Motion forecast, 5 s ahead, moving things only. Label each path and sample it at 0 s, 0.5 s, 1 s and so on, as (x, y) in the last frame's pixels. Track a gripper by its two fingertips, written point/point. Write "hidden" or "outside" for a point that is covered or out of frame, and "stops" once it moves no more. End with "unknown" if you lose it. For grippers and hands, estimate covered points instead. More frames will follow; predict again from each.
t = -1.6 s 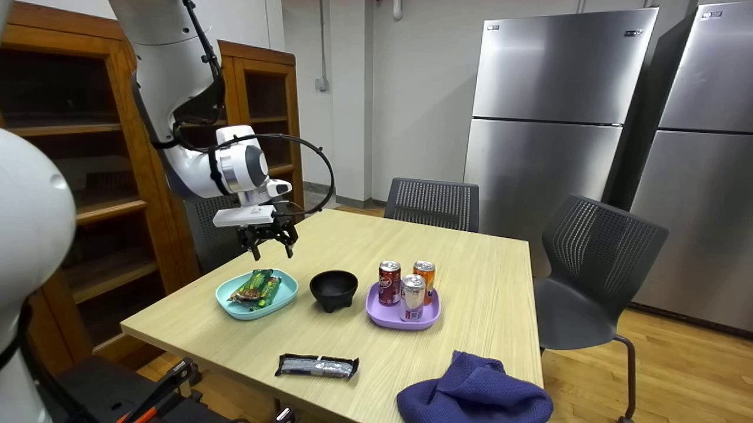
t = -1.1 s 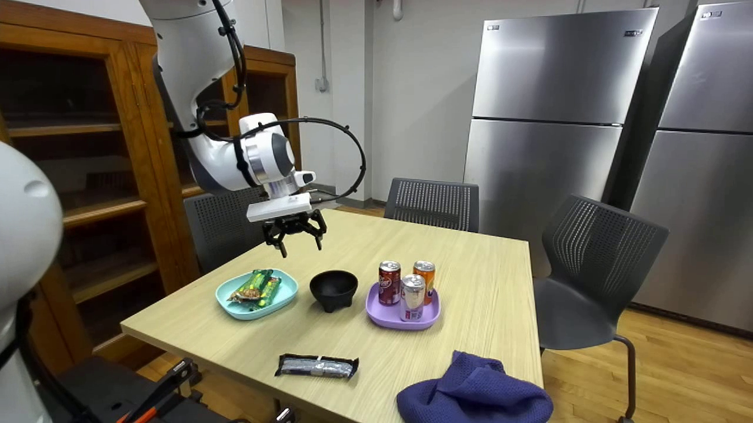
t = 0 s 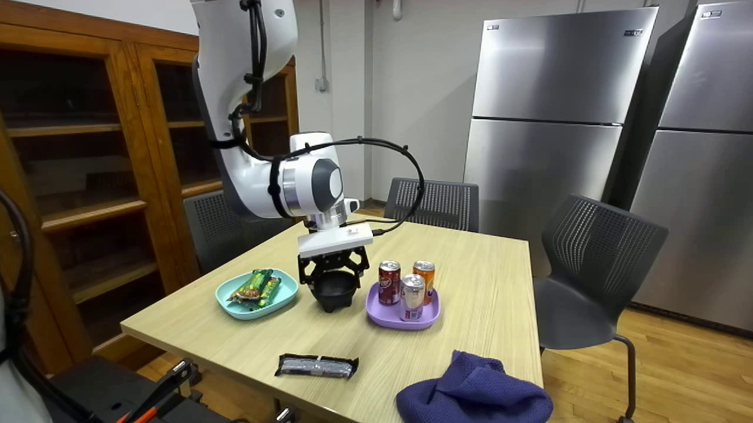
silver and black snack bar: (316, 367) (316, 367) (316, 367) (316, 367) (316, 367) (316, 367) (316, 367) (316, 367) (317, 366) (320, 361) (318, 351)
gripper: (356, 286)/(319, 297) (353, 304)/(315, 315) (350, 315)/(312, 328) (349, 315)/(311, 329) (342, 321)/(307, 337) (341, 332)/(309, 351) (337, 344)/(308, 367) (335, 352)/(309, 380) (332, 354)/(308, 382) (329, 358)/(319, 371) (325, 351)/(319, 359)

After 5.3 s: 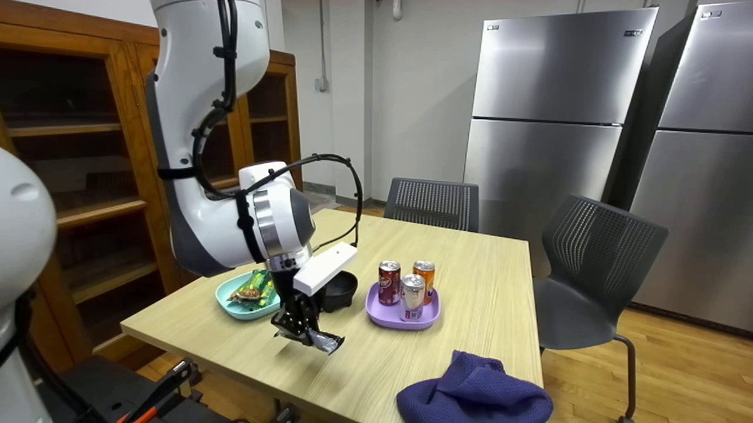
silver and black snack bar: (308, 335) (277, 311) (265, 300) (267, 288) (272, 282) stops
gripper: (314, 336)/(308, 344) (288, 313)/(280, 320) (271, 302)/(262, 308) (273, 289)/(264, 293) (278, 283)/(270, 287) (279, 283)/(271, 286) (280, 283)/(271, 286) (280, 287)/(271, 289) (288, 283)/(262, 290) (291, 276)/(257, 286) (290, 268)/(256, 278)

